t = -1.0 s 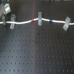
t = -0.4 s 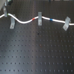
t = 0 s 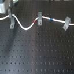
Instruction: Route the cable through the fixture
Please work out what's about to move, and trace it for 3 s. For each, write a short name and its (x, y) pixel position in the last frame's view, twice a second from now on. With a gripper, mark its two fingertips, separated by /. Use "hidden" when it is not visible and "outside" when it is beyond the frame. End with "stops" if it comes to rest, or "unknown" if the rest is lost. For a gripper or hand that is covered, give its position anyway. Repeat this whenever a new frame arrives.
white cable with colored bands: (34, 22) (35, 20) (35, 19) stops
robot gripper: (10, 17)/(11, 15) (9, 17)/(10, 15) (8, 17)/(9, 14) (9, 18)/(9, 16) (9, 19)/(9, 17) (8, 19)/(9, 17) (9, 22)/(10, 19)

